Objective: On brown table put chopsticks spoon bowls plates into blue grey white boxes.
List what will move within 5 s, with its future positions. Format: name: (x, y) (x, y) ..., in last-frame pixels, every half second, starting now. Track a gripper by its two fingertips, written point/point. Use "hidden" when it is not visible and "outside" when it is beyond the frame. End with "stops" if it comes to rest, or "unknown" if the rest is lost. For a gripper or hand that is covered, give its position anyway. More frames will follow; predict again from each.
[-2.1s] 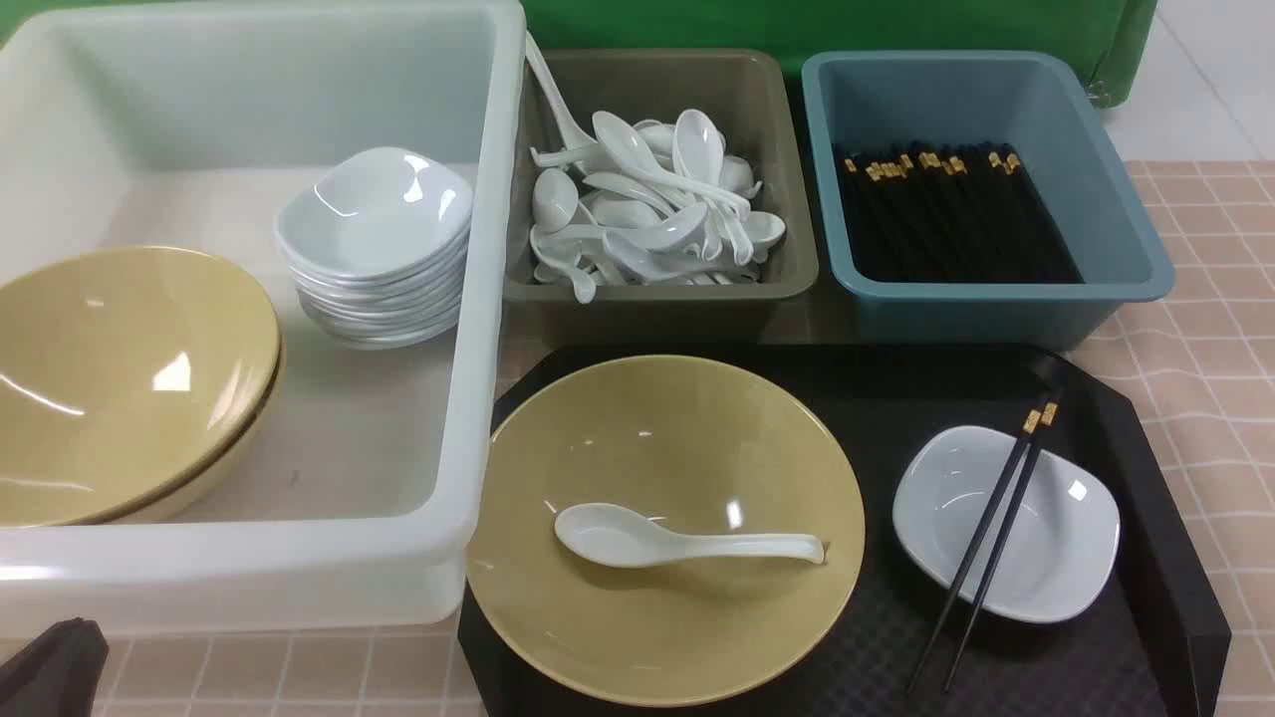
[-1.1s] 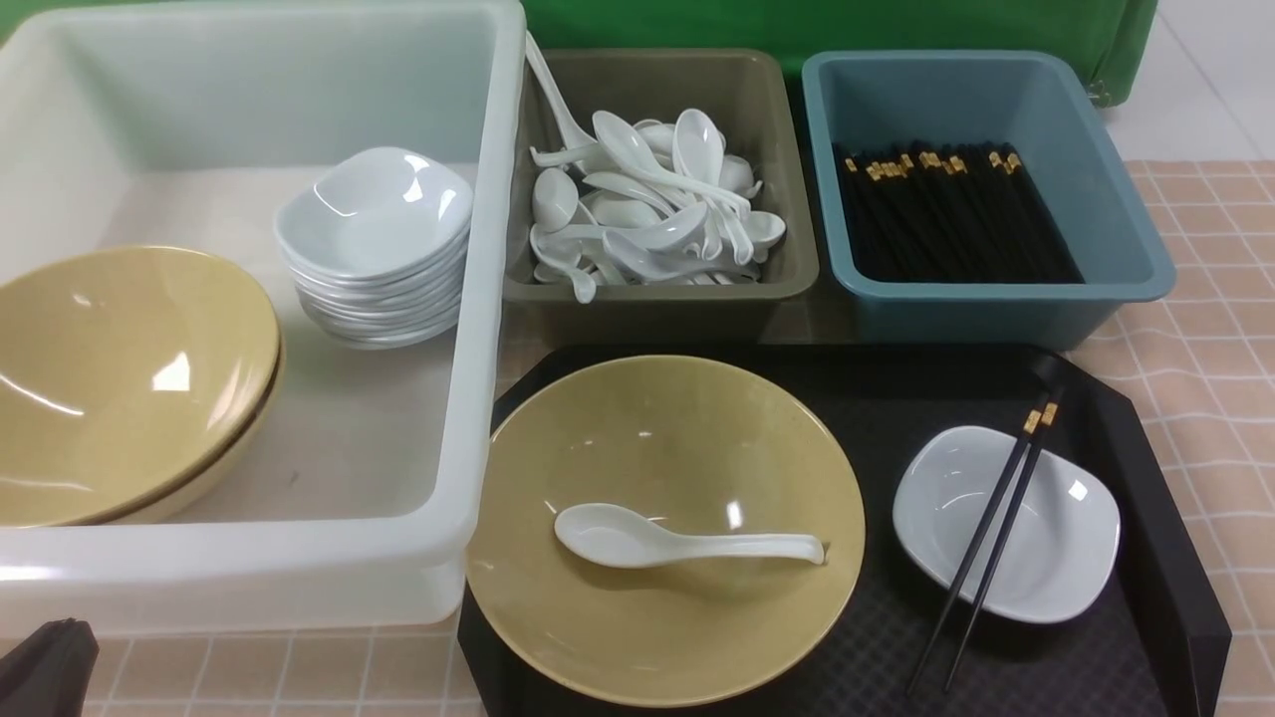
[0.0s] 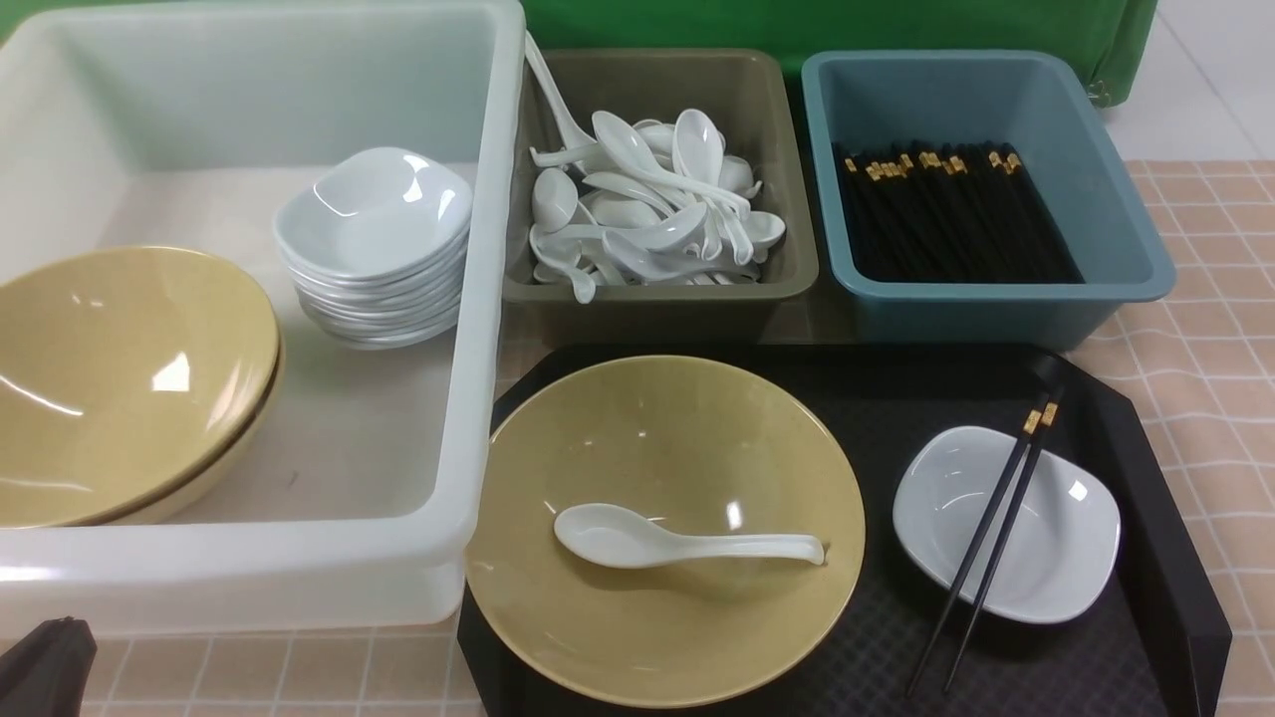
pair of black chopsticks: (988, 542) (988, 542) (988, 542) (988, 542) (988, 542) (988, 542) (982, 540) (1013, 527) (1046, 388) (1016, 186) (952, 219)
robot's left gripper: (72, 644)/(72, 644) (124, 593)/(124, 593) (76, 525)/(76, 525) (122, 376)/(122, 376) (479, 425)/(479, 425) (501, 431)/(501, 431) (504, 427)/(505, 427) (502, 426)/(502, 426) (555, 365)/(555, 365) (715, 65)/(715, 65) (665, 22)/(665, 22)
robot's right gripper: outside outside outside outside (1067, 501)/(1082, 497) (979, 494)/(1078, 493) (944, 488)/(1021, 491) (978, 501)/(1003, 499) (1009, 392)/(1033, 386) outside (952, 86)/(1002, 85)

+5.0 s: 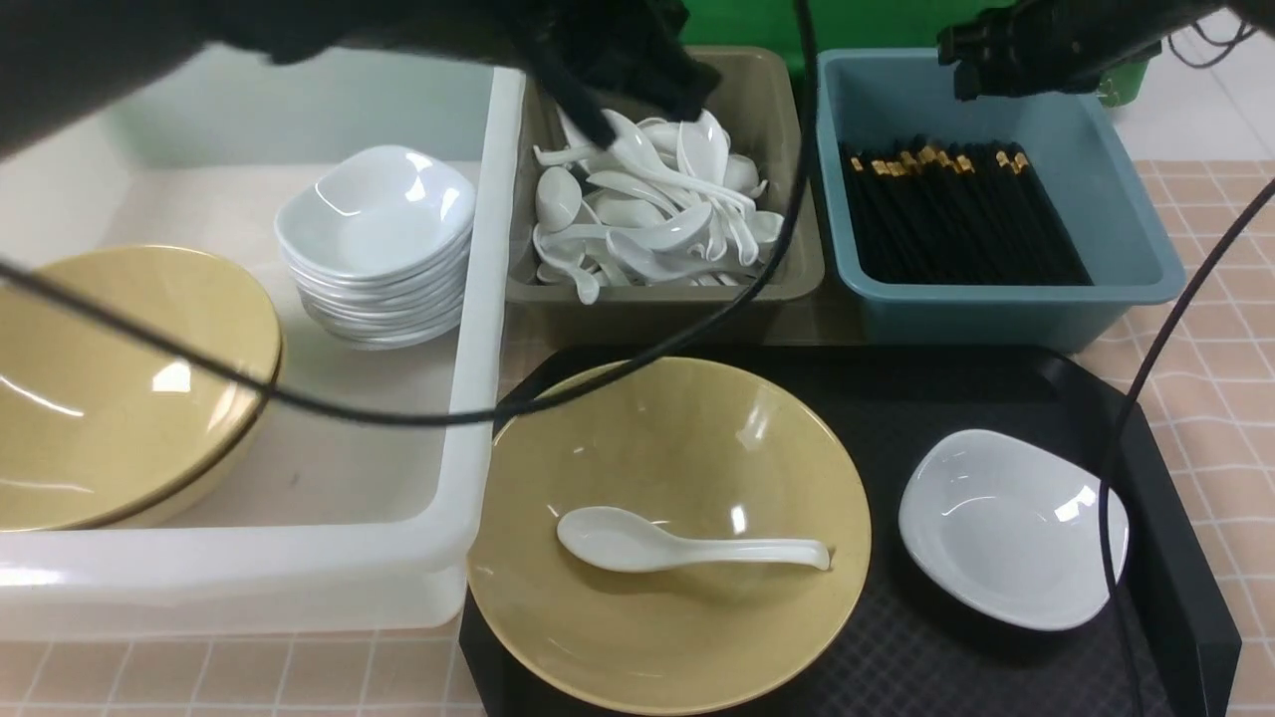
white soup spoon: (677, 538) (677, 538) (678, 539) (673, 498) (653, 265) (665, 64) (665, 143) stops
large tan bowl: (665, 530) (665, 530) (665, 530) (665, 530) (665, 530) (665, 530) (665, 530) (668, 533) (679, 548) (721, 480) (348, 235)
robot's left gripper: (665, 22)/(665, 22) (296, 362)/(297, 362) (367, 395)/(367, 395) (414, 432)/(415, 432) (357, 248)/(357, 248) (449, 206)/(450, 206) (597, 298)/(630, 321) (621, 346)/(659, 394) (640, 417)/(672, 451) (626, 342)/(627, 343) (64, 177)/(66, 176)
robot's right gripper: (952, 86)/(1002, 85) (782, 182)/(834, 138) (727, 589)/(729, 510) (737, 579)/(739, 534) (697, 252)/(707, 233) (657, 127)/(707, 96) (775, 10)/outside (927, 27)/outside (926, 137)/(960, 99) (914, 119)/(920, 110) (671, 41)/(674, 33)

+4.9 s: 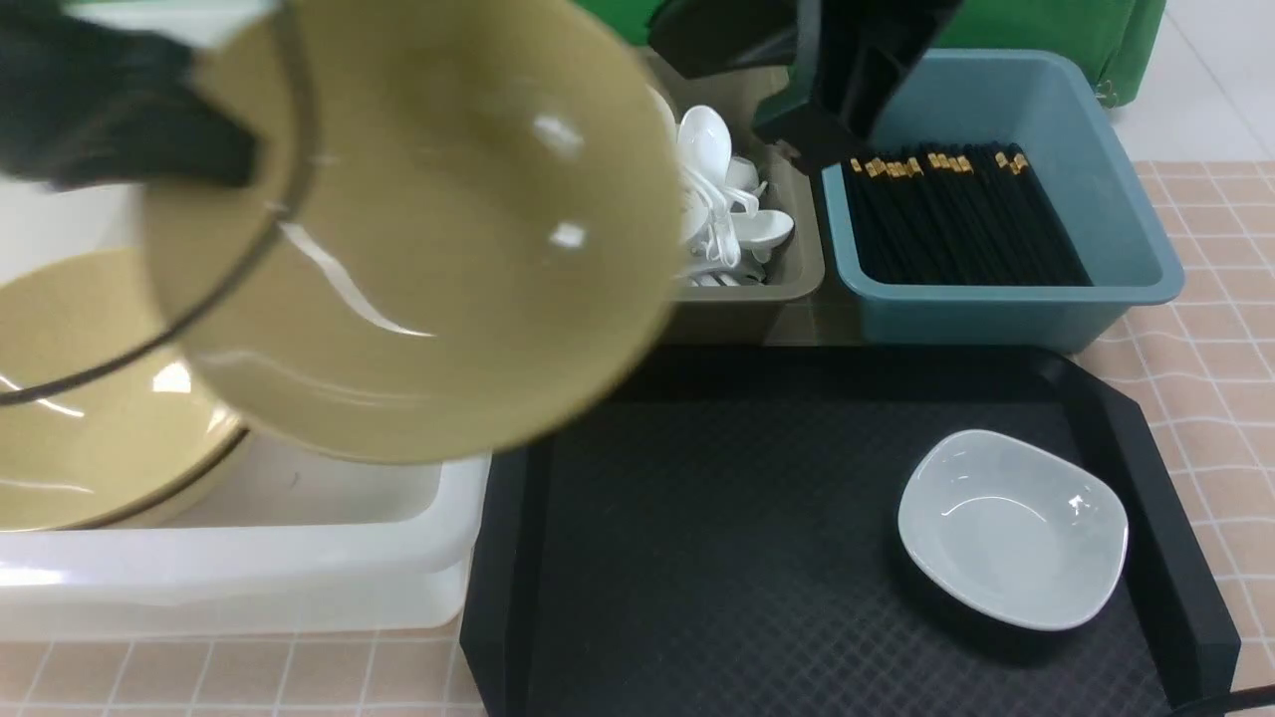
large tan bowl: (410, 219) (100, 297) (96, 370) stops
small white dish: (1012, 528) (1012, 528) (1012, 528) (1009, 527) (1007, 526) (1006, 526) (947, 529) (568, 285) (305, 116) (329, 154) (354, 191)
robot's left gripper: (234, 167)/(235, 167) outside outside outside (688, 300)/(754, 322) (893, 494)/(954, 523) (909, 503)/(913, 505) (478, 52)/(478, 52) (272, 136)/(273, 136) (272, 185)/(335, 189) outside
robot's right gripper: (676, 47)/(680, 39) (659, 59)/(663, 50) (664, 72)/(667, 64) (698, 92)/(702, 83) (1087, 332)/(1094, 326) outside outside (950, 224)/(956, 217) (685, 227)/(690, 219) (756, 209)/(761, 201) (907, 144)/(914, 136)

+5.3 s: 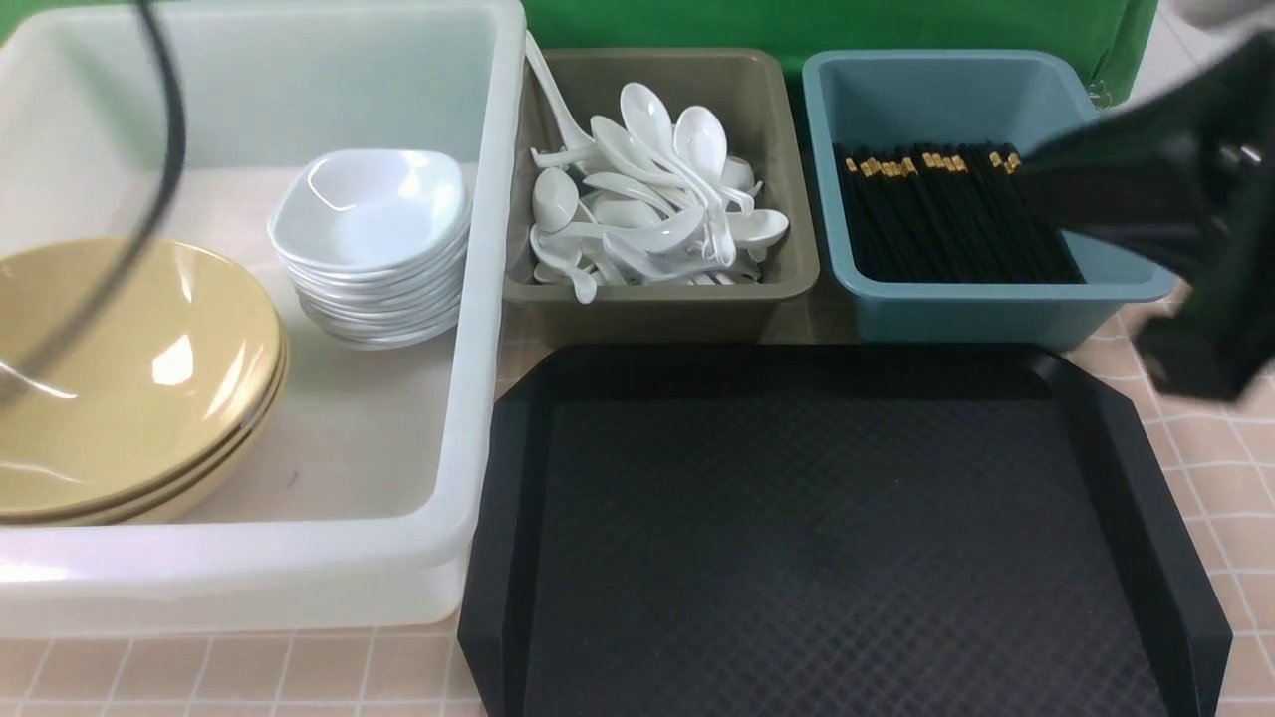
robot's left gripper: outside (11, 561)/(12, 561) (1, 571)/(2, 571) (29, 601)/(29, 601) (30, 601)/(30, 601) (30, 601)/(30, 601) (30, 601)/(30, 601) (41, 599)/(41, 599) (80, 641)/(80, 641) stops
robot's right gripper: (1040, 187)/(1049, 178) (1236, 236)/(1246, 224) (1215, 295)/(1224, 284) (1240, 366)/(1249, 355) outside outside stops

